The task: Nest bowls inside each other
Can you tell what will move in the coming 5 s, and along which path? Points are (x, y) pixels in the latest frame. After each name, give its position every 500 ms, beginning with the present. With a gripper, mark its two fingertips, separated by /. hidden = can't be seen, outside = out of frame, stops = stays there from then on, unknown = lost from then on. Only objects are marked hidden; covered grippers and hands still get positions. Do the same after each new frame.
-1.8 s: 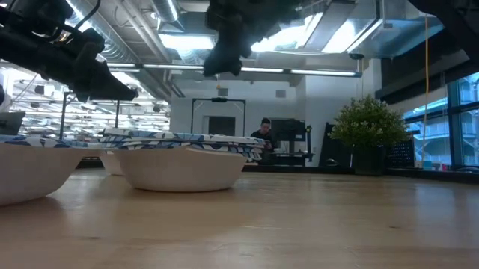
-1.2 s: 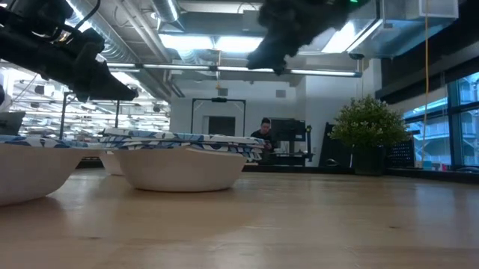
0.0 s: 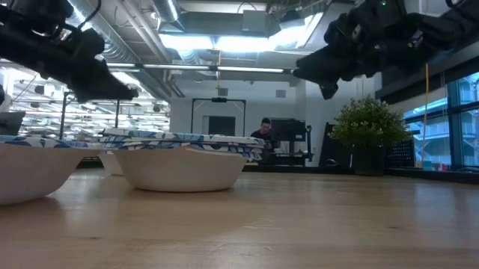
blue patterned paper bowl: (132, 160) (132, 160) (132, 160) (132, 160) (132, 160) (132, 160) (132, 160) (130, 160) (128, 160) hidden (177, 117)
robot's left gripper: (131, 97)/(132, 95) (120, 97)/(124, 93) (129, 112)/(134, 108) (134, 121)/(139, 119) (124, 143)/(129, 142) (122, 148)/(127, 148) (116, 156)/(121, 155) (117, 156)/(121, 155) (123, 154)/(126, 154) (141, 145)/(143, 144) (155, 118)/(156, 116)

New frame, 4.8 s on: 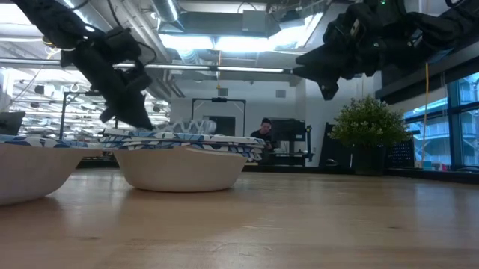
blue patterned paper bowl: (178, 135) (176, 90) (175, 107) hidden hidden hidden hidden hidden hidden hidden hidden
robot's left gripper: (150, 130)/(152, 129) (159, 103)/(160, 100) (167, 88)/(168, 82) (165, 80)/(165, 77) (149, 118)/(151, 115) (139, 139)/(144, 136) (148, 154)/(154, 152) (148, 154)/(154, 152) (164, 140)/(169, 137) (156, 144)/(161, 142) (157, 155)/(163, 153)

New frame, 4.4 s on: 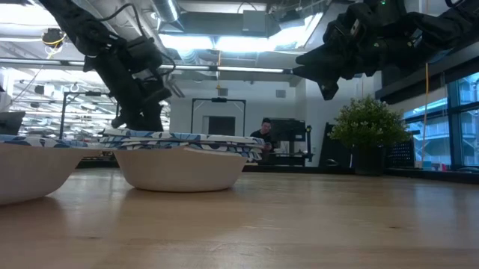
blue patterned paper bowl: hidden hidden hidden hidden hidden hidden hidden (205, 129) (202, 109) (191, 85) (185, 109)
robot's left gripper: (159, 142)/(164, 140) (155, 155)/(160, 153) (160, 154)/(166, 151) (160, 154)/(166, 151) (158, 159)/(164, 156) (166, 162)/(171, 159) (168, 160)/(169, 160) (181, 142)/(181, 142) (192, 117)/(192, 117) (186, 107)/(186, 107) (185, 110)/(186, 109)

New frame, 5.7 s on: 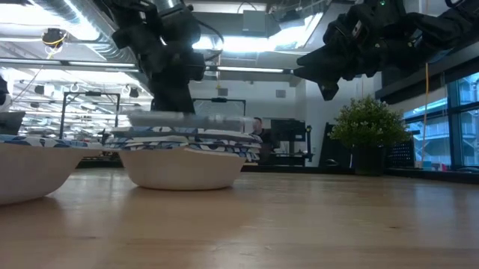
blue patterned paper bowl: (189, 136) (189, 139) (187, 153) stops
robot's left gripper: (189, 123)/(191, 117) (193, 112)/(194, 104) (198, 114)/(200, 107) (195, 81)/(195, 75) (162, 77)/(163, 71) (123, 85)/(122, 76) (65, 95)/(62, 84) (35, 102)/(29, 91) (30, 127)/(22, 118) (28, 139)/(18, 129) (21, 155)/(10, 146)
robot's right gripper: (297, 64)/(294, 73) (297, 64)/(294, 73) (297, 64)/(294, 73) (297, 64)/(294, 72) (297, 62)/(293, 71) (297, 62)/(293, 71) (296, 61)/(293, 70) (294, 60)/(291, 69) (293, 57)/(291, 66) stops

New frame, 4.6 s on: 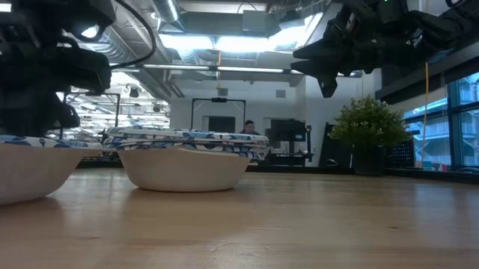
blue patterned paper bowl: (15, 169) (9, 169) (4, 168) (5, 169) (15, 140) (63, 88) (135, 34) (192, 72) (190, 122) (187, 148) (184, 148)
robot's left gripper: (25, 144)/(16, 135) (21, 155)/(10, 146) (3, 155)/outside outside (15, 139)/(15, 139) (32, 88)/(32, 88) (123, 67)/(123, 67) (160, 84)/(160, 84) (155, 124)/(155, 124) (155, 128)/(158, 120) (166, 124)/(168, 115)

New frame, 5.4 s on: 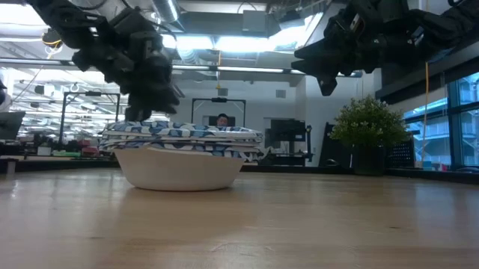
robot's left gripper: (173, 112)/(175, 105) (175, 46)/(174, 40) (159, 55)/(159, 51) (144, 67)/(145, 66) (133, 78)/(134, 76) (129, 88)/(130, 86) (130, 100)/(132, 99) (130, 103)/(132, 103) stops
robot's right gripper: (294, 57)/(291, 66) (300, 43)/(297, 52) (320, 40)/(317, 47) (345, 53)/(342, 60) (345, 66)/(343, 72) (346, 74)/(344, 80) (348, 77)/(347, 82) stops

